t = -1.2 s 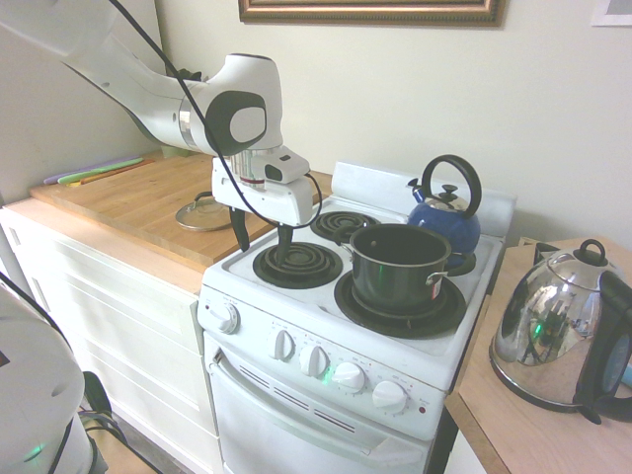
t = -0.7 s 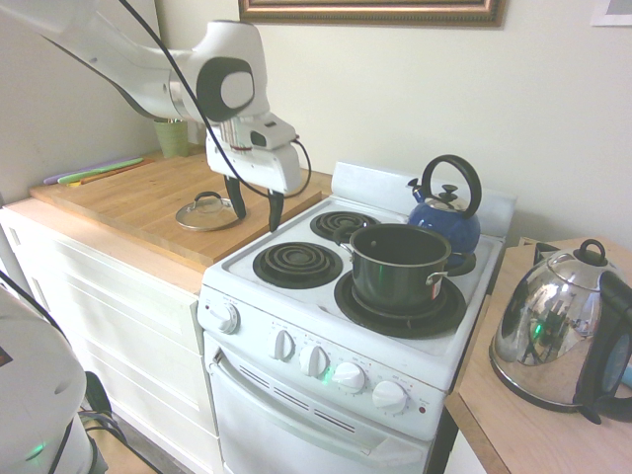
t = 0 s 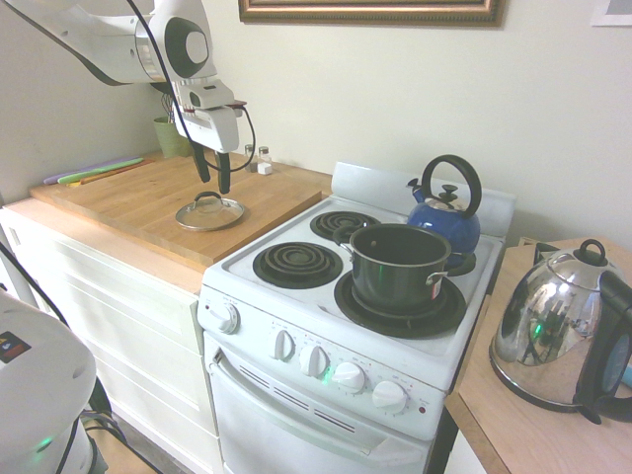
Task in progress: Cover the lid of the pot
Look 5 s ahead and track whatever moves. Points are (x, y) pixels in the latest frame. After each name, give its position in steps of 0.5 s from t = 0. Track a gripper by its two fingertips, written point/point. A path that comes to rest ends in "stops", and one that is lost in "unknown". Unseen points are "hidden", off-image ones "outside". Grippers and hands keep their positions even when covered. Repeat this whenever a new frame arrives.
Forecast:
glass pot lid: (209, 212) (209, 212) (209, 212) (209, 212) (209, 212) (209, 213) (211, 213) (219, 192) (243, 172) (301, 184) (354, 207)
robot gripper: (205, 182)/(224, 194) (187, 178)/(201, 191) (195, 188)/(206, 200) (202, 197)/(212, 209) (203, 201)/(211, 210) (203, 205)/(207, 209) (206, 205)/(209, 209) (213, 183)/(217, 186) (237, 162)/(243, 165) (295, 173)/(302, 176) (348, 195)/(355, 198)

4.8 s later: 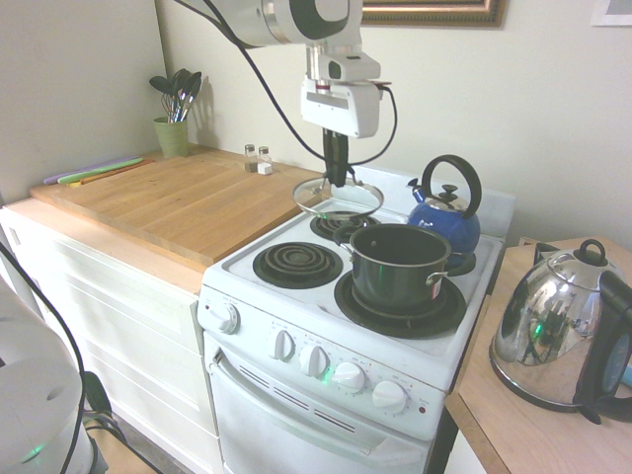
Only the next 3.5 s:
glass pot lid: (339, 196) (370, 218) (390, 228) (404, 235) (401, 239) stops
robot gripper: (333, 184)/(340, 187) (364, 206)/(372, 210) (384, 215)/(392, 219) (398, 222)/(406, 226) (394, 226)/(402, 230) (392, 228)/(401, 232) (390, 223)/(401, 230) (388, 219)/(401, 227)

